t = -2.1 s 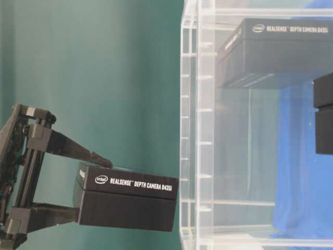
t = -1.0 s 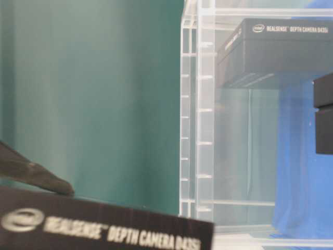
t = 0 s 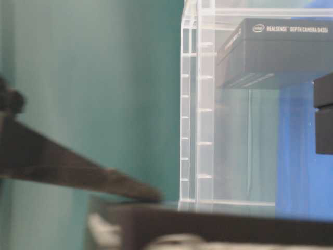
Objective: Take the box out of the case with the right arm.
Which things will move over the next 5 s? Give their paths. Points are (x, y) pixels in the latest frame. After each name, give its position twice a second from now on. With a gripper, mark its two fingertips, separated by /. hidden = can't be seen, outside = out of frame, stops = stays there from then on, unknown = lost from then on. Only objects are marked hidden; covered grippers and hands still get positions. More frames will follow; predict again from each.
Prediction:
black RealSense camera box: (219, 240) (297, 242) (305, 241) (315, 238) (324, 235) stops
robot's right gripper: outside/(144, 197) outside/(327, 227) outside outside outside outside/(209, 161) outside/(181, 151) (113, 142)/(110, 38) outside outside outside

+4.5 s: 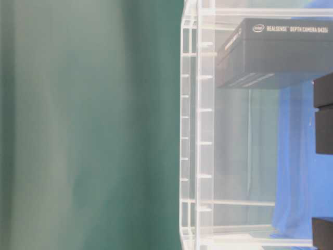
robot's right gripper: outside outside outside outside outside (155, 19)/outside (159, 97)/(166, 43) (161, 88)/(166, 34) (168, 90)/(172, 35) stops

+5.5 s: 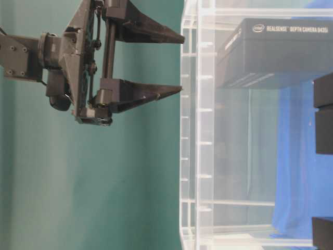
black RealSense camera box: (278, 54) (278, 54) (278, 54) (278, 55) (278, 55) (265, 53) (224, 49) (182, 46) (139, 44) (127, 43) (127, 43)
robot's right gripper: (177, 93)/(179, 37) (202, 90)/(203, 35) (233, 90)/(235, 35) (241, 97)/(244, 42) (242, 88)/(244, 43) (242, 87)/(244, 42) (219, 82)/(219, 37) (148, 76)/(148, 30) (101, 74)/(101, 29) stops

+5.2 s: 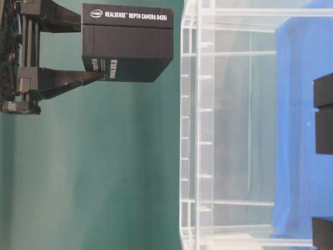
black RealSense camera box: (127, 43) (127, 42) (122, 31) (107, 20) (96, 9) (166, 5) (254, 4) (299, 5) (327, 5) stops
robot's right gripper: (100, 72)/(100, 28) (100, 72)/(100, 27) (93, 65)/(92, 15) (72, 37)/outside outside outside outside outside outside outside (266, 9)/outside

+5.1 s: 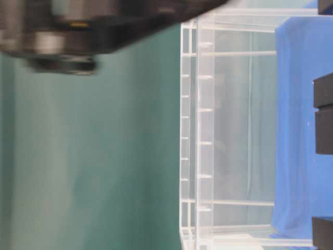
robot's right gripper: (220, 10)/outside (145, 12)/outside outside outside outside outside outside stops

